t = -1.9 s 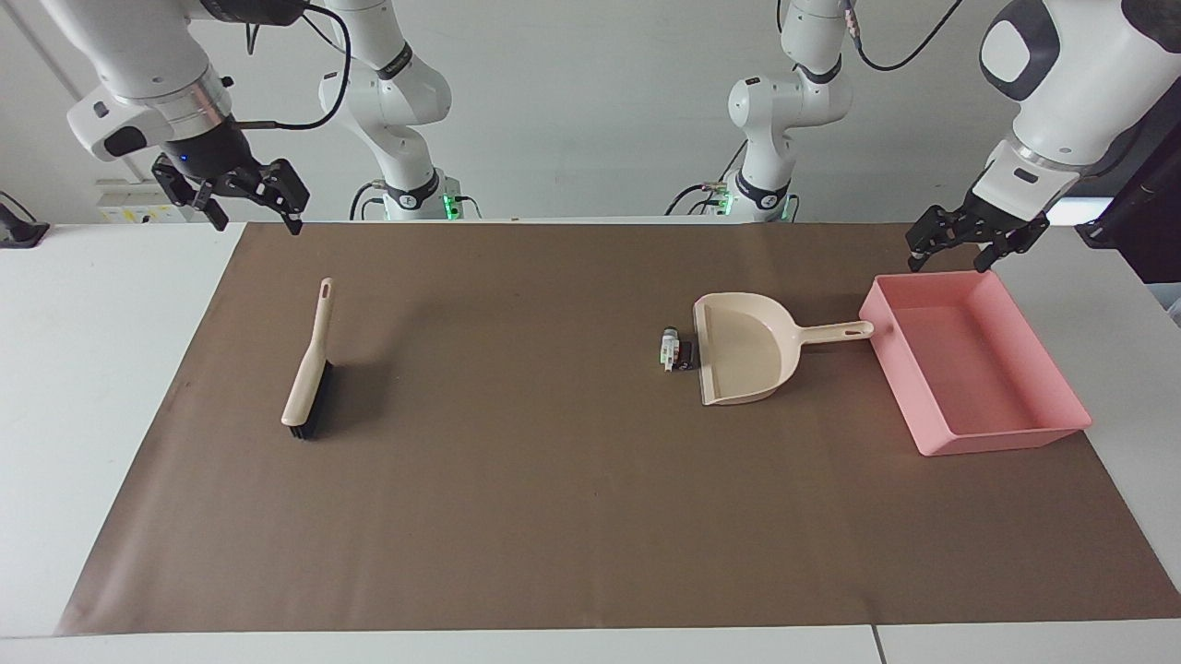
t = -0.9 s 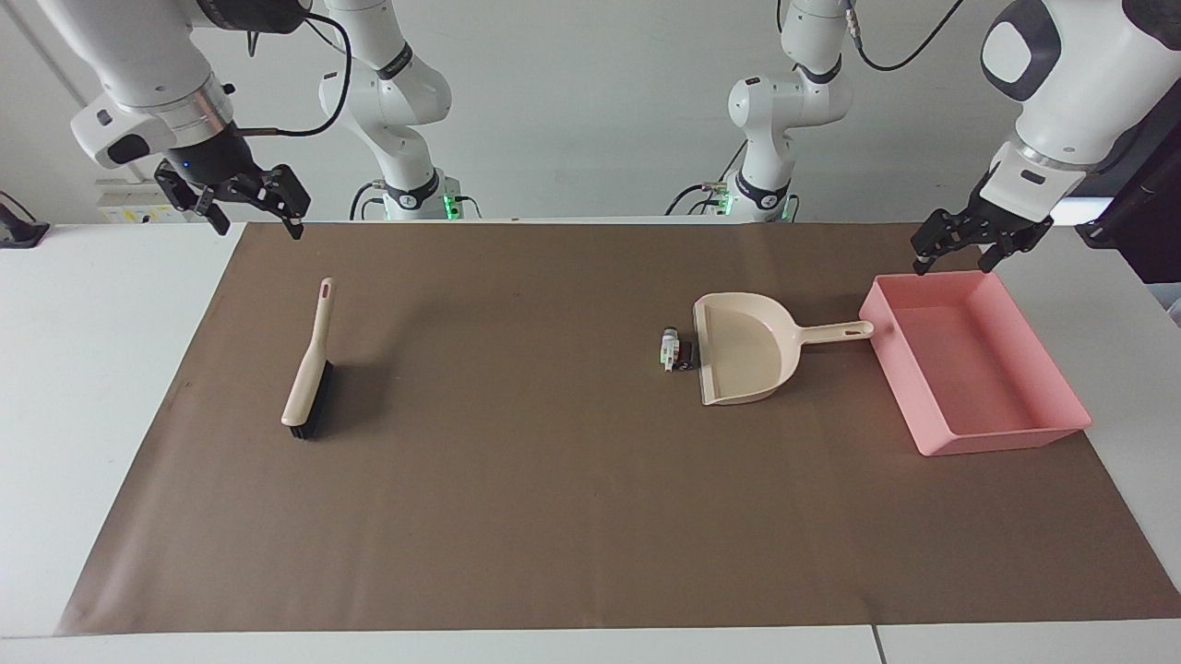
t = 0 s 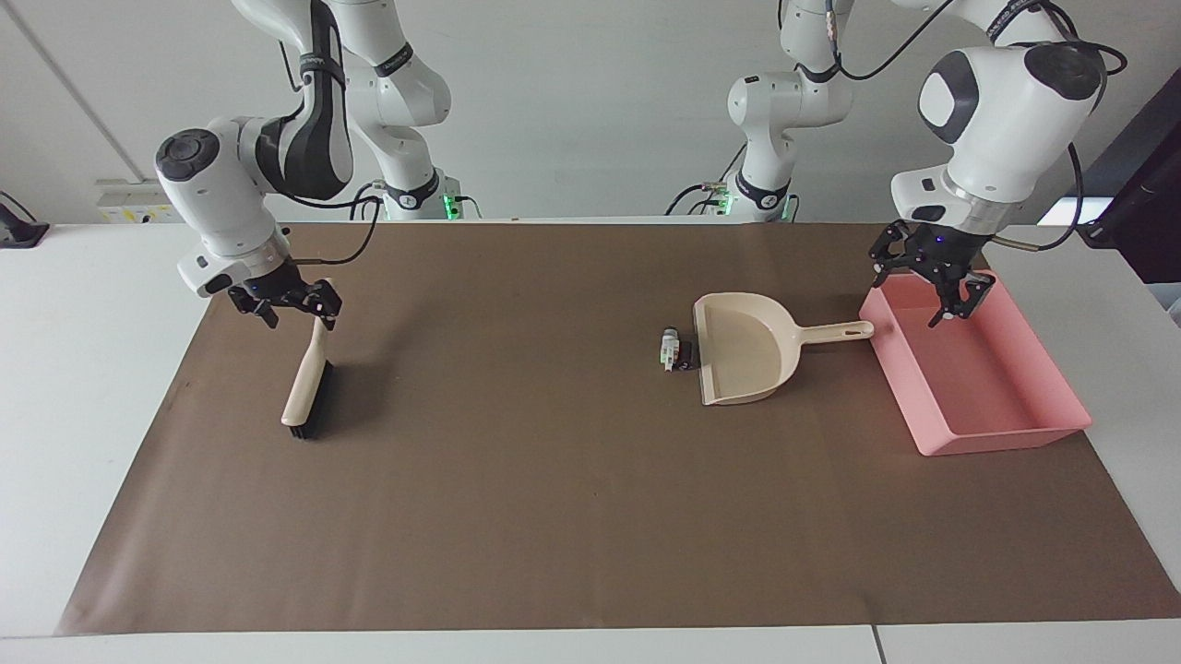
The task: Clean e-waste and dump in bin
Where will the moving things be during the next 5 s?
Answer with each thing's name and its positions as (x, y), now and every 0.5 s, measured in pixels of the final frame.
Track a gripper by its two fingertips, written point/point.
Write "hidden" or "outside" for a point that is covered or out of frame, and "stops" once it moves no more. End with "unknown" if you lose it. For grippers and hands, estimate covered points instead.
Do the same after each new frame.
beige hand brush: (310, 367) (310, 367) (310, 367) (310, 367) (336, 369) (423, 360) (532, 342) (610, 330) (642, 337) (683, 326) (729, 321)
white and green electronic part: (670, 349) (670, 349) (670, 349) (670, 349) (670, 349) (670, 349) (670, 349) (670, 349) (672, 348) (700, 343) (749, 343)
black electronic part: (687, 356) (687, 356) (687, 356) (687, 356) (687, 356) (687, 356) (687, 356) (687, 356) (688, 356) (718, 355) (777, 365)
robot's left gripper: (882, 286)/(933, 321) (844, 296)/(873, 336) (816, 312)/(838, 349) (807, 317)/(825, 351) (809, 329)/(816, 343) (828, 322)/(834, 336) (825, 320)/(829, 335) stops
robot's right gripper: (277, 325)/(330, 327) (293, 327)/(341, 329) (300, 326)/(343, 328) (319, 330)/(333, 330) (332, 327)/(346, 326) (416, 317)/(430, 316) (519, 296)/(533, 295) (594, 286)/(607, 285) (623, 296)/(635, 295) (666, 283)/(679, 281) (714, 280)/(726, 277)

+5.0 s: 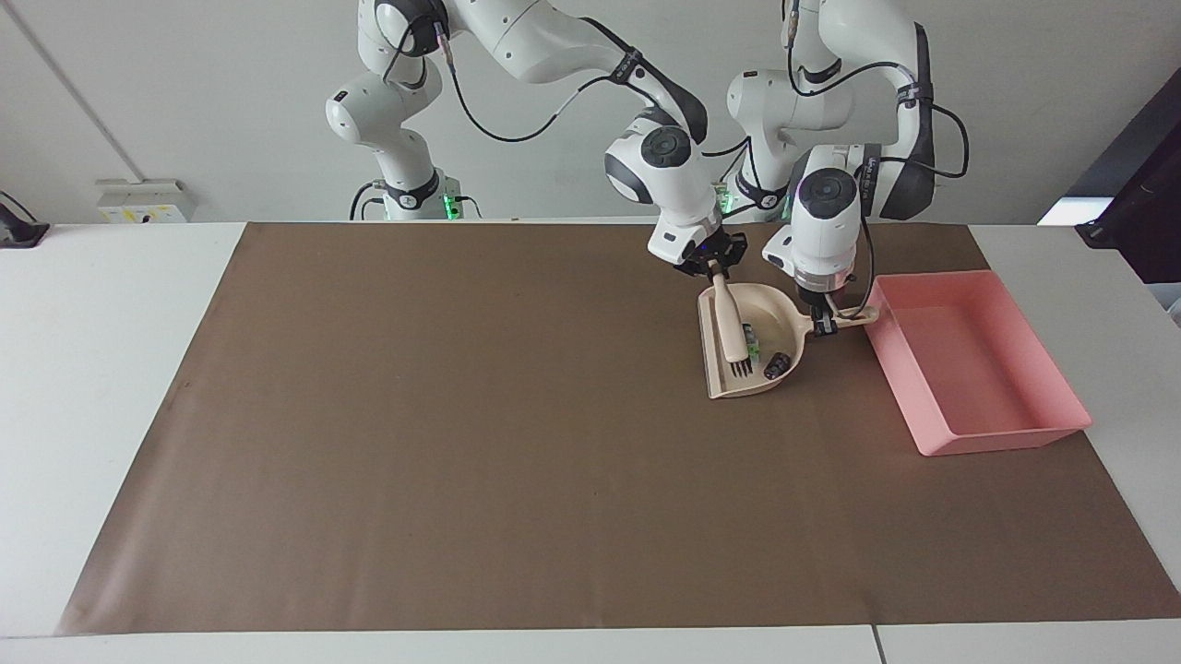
beige hand brush: (729, 321) (717, 307) (589, 317) (426, 362) (341, 365) stops
beige dustpan: (760, 338) (762, 341) (791, 343) (900, 330) (1000, 318) (1049, 326) (1068, 330) (1076, 321) (1014, 308) (879, 323) (795, 341)
white and green electronic part: (749, 343) (747, 348) (780, 352) (888, 340) (993, 327) (1019, 336) (972, 349) hidden hidden hidden hidden
black electronic part: (777, 365) (780, 369) (814, 372) (930, 360) (1032, 344) (1051, 345) (995, 348) (965, 369) (972, 369) (963, 369) (962, 369)
robot's left gripper: (816, 320)/(820, 335) (819, 324)/(823, 339) (847, 329)/(853, 344) (967, 308)/(977, 323) (1083, 290)/(1096, 304) (1130, 292)/(1141, 307) (1150, 293)/(1160, 310) (1179, 265)/outside (1103, 262)/(1114, 279) (941, 300)/(945, 317) (830, 324)/(832, 339)
robot's right gripper: (713, 280)/(726, 277) (706, 264)/(719, 260) (588, 255)/(602, 254) (429, 312)/(444, 313) (338, 318)/(352, 318) (342, 325)/(355, 325) (340, 324)/(354, 324) (314, 326)/(363, 324) (280, 321)/(341, 319) (225, 245)/(294, 251) (213, 221)/(282, 230)

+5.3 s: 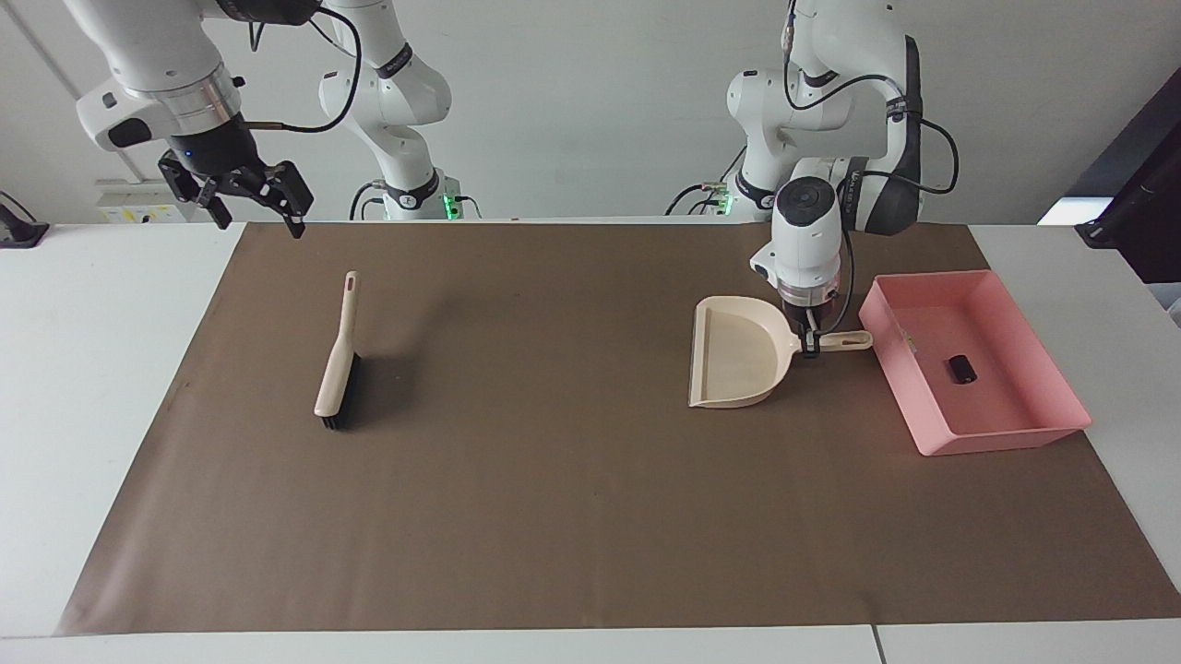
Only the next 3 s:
robot's left gripper: (810, 341)/(811, 355) (801, 343)/(803, 358) (799, 334)/(807, 358) (832, 295)/(874, 324) (848, 308)/(903, 315) (915, 278)/(975, 278) (935, 248)/(996, 245)

